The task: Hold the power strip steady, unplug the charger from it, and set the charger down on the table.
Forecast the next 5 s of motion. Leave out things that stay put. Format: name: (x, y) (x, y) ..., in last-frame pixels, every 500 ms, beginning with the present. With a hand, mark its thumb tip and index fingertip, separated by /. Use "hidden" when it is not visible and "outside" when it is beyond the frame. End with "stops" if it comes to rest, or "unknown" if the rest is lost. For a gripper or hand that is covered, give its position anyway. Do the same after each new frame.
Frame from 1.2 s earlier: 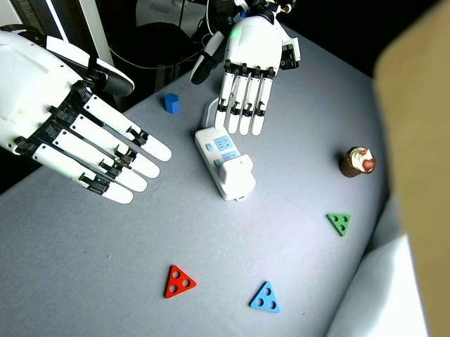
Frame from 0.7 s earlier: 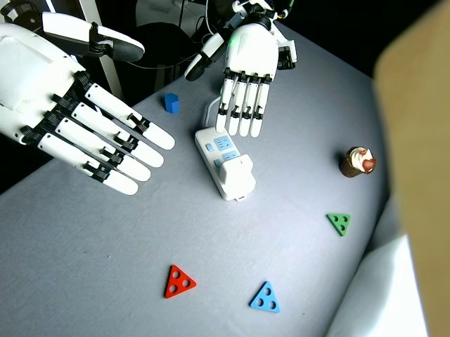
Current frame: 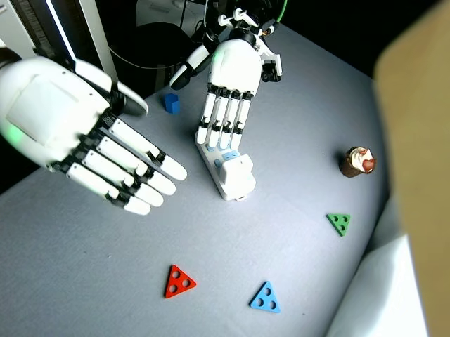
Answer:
white charger: (236, 171) (236, 171) (236, 171) (236, 171) (236, 171) (236, 171) (236, 171) (236, 171) (234, 169) hidden (193, 176)
left robot hand: (143, 111)/(183, 175) (154, 140)/(209, 180) (181, 152)/(233, 184) (202, 160)/(252, 184) (211, 164)/(259, 186) (217, 167)/(265, 188) (221, 169)/(270, 190) (222, 170)/(265, 187) (222, 169)/(253, 180) (221, 162)/(250, 167) (197, 165)/(224, 171)
right robot hand: (174, 86)/(200, 141) (176, 91)/(202, 145) (172, 94)/(200, 145) stops

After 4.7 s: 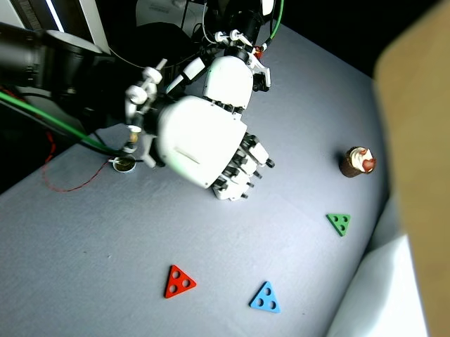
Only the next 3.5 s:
white charger: hidden (193, 176) (192, 192) (188, 187) (191, 170) stops
left robot hand: (221, 157)/(252, 161) (181, 171)/(205, 178) (176, 194)/(199, 191) (174, 188)/(201, 180) (150, 148)/(229, 138) (146, 107)/(223, 118) (123, 105)/(187, 116) (121, 110)/(186, 122)
right robot hand: (169, 93)/(198, 143) (171, 93)/(199, 144) (174, 94)/(201, 146) (174, 95)/(201, 147) (174, 95)/(201, 147) (190, 79)/(217, 145) (175, 69)/(217, 129) (170, 57)/(219, 119)

